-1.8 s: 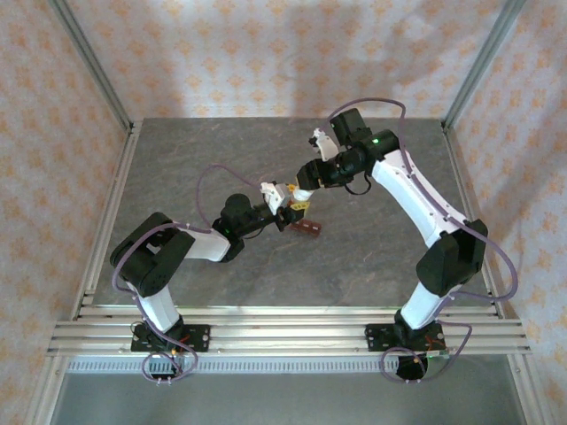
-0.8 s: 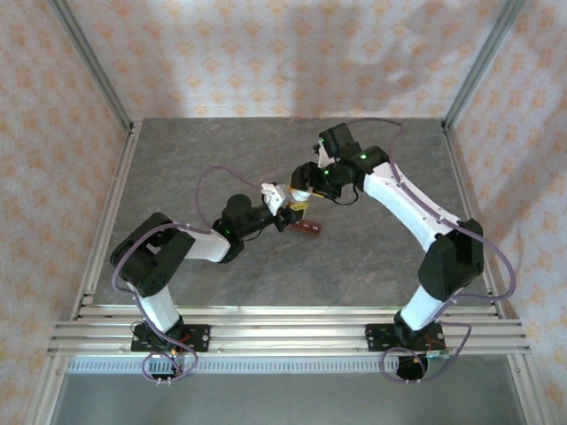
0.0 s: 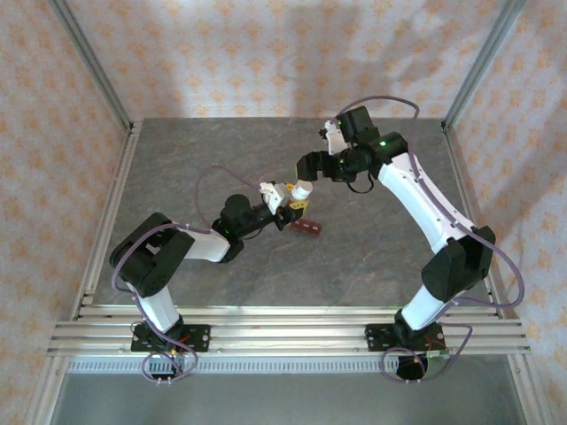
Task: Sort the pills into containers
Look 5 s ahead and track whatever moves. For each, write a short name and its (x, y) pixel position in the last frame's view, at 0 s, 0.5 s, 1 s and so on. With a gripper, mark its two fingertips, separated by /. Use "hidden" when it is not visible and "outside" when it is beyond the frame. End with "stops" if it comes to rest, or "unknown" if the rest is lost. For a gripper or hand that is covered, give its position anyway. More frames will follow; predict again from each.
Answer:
robot's right gripper: (300, 175)/(325, 175) (299, 184)/(317, 181) (300, 186)/(310, 185) (298, 187)/(308, 190) (295, 179)/(311, 185) (306, 155)/(330, 163) (306, 170)/(329, 168) (300, 179)/(320, 174) (300, 187)/(313, 184) (300, 187)/(310, 189) (297, 181)/(310, 186)

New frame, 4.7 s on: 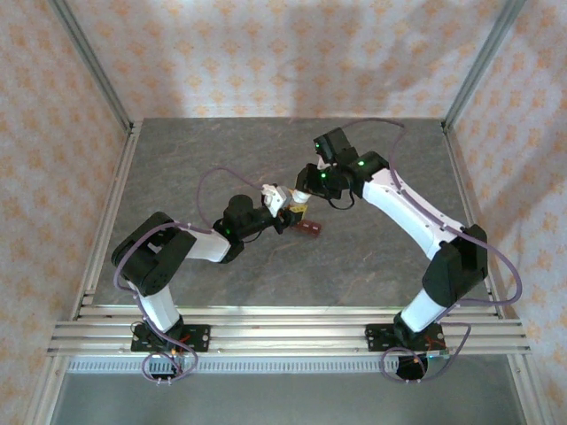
robot's right gripper: (300, 187)/(310, 189) (290, 162)/(312, 169) (301, 166)/(325, 165) (299, 182)/(316, 178) (300, 185)/(310, 184) (299, 179)/(315, 183) (300, 164)/(324, 165) (300, 182)/(321, 178) (301, 191)/(315, 189) (298, 192)/(308, 194) (292, 179)/(312, 185)

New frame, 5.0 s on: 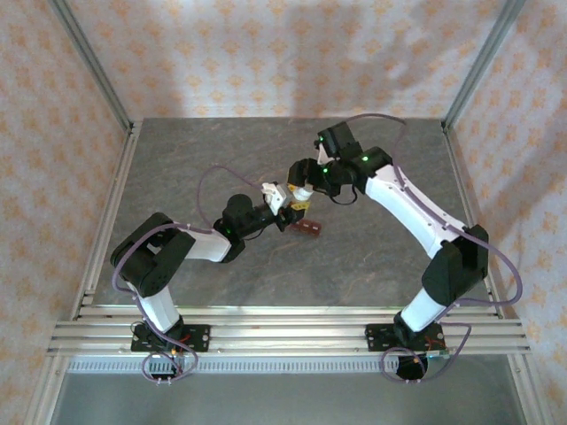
robot's right gripper: (292, 181)/(312, 187) (304, 173)/(327, 175) (302, 186)/(321, 182) (300, 189)/(315, 186) (300, 188)/(310, 190) (294, 181)/(309, 187) (303, 161)/(328, 164) (303, 182)/(324, 178) (301, 189)/(314, 187) (301, 190)/(311, 193) (299, 175)/(317, 182)

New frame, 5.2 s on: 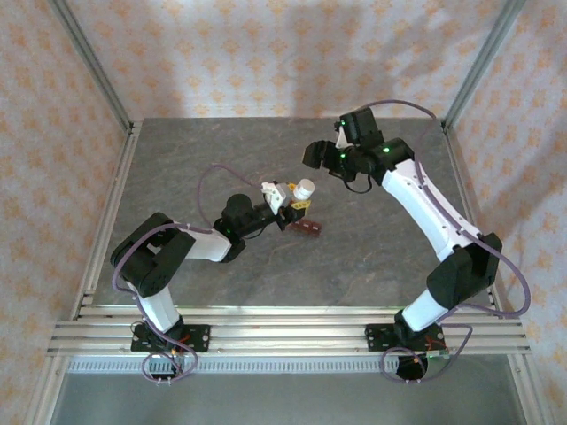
robot's right gripper: (307, 161)/(328, 169) (307, 178)/(327, 176) (301, 185)/(318, 183) (302, 187)/(311, 186) (298, 183)/(314, 189) (310, 168)/(334, 175) (304, 177)/(325, 178) (302, 187)/(318, 187) (302, 188)/(311, 190) (303, 173)/(322, 181) (305, 176)/(328, 174)

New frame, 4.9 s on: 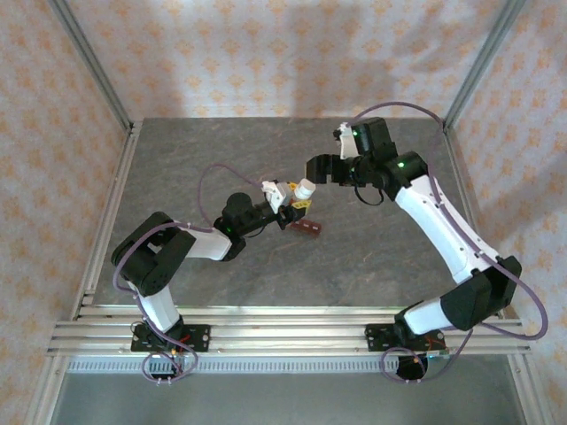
orange pill bottle with white cap: (300, 193) (300, 195) (300, 194) (298, 194) (297, 194) (302, 187) (346, 171) (365, 177) (371, 190) (372, 191) hidden
robot's left gripper: (303, 189)/(310, 200) (304, 190)/(311, 201) (304, 189)/(311, 201) (300, 192)/(307, 203) (298, 191)/(306, 201) (288, 177)/(309, 201) (276, 177)/(299, 199) (268, 177)/(294, 196) (261, 180)/(288, 196) (256, 174)/(285, 188) (243, 170)/(274, 179)
robot's right gripper: (309, 172)/(333, 173) (302, 187)/(321, 184) (303, 189)/(312, 187) (299, 189)/(308, 191) (300, 187)/(309, 189) (307, 183)/(315, 185) (352, 154)/(360, 157) (376, 174)/(383, 177) (373, 183)/(381, 187) (363, 180)/(384, 190) (352, 162)/(374, 172)

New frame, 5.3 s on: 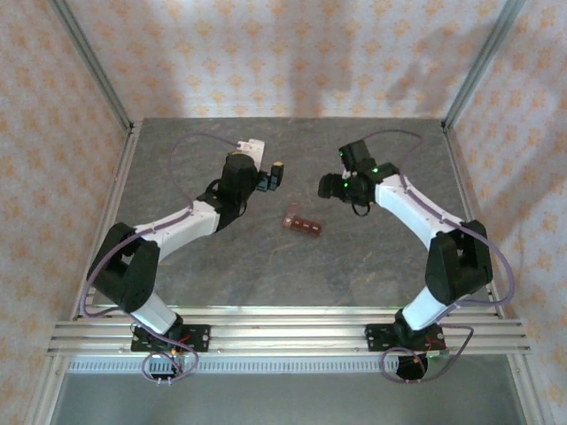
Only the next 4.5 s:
robot's left gripper: (245, 156)/(276, 163) (247, 150)/(278, 156) (250, 150)/(281, 154) (256, 160)/(285, 163) (266, 166)/(275, 168) (278, 179)/(278, 179) (283, 181)/(283, 181) (289, 191)/(289, 191) (289, 198)/(289, 198) (292, 204)/(292, 204)
robot's right gripper: (325, 191)/(349, 196) (312, 232)/(337, 229) (313, 236)/(339, 232) (317, 231)/(342, 225) (317, 219)/(342, 216) (316, 218)/(341, 218) stops

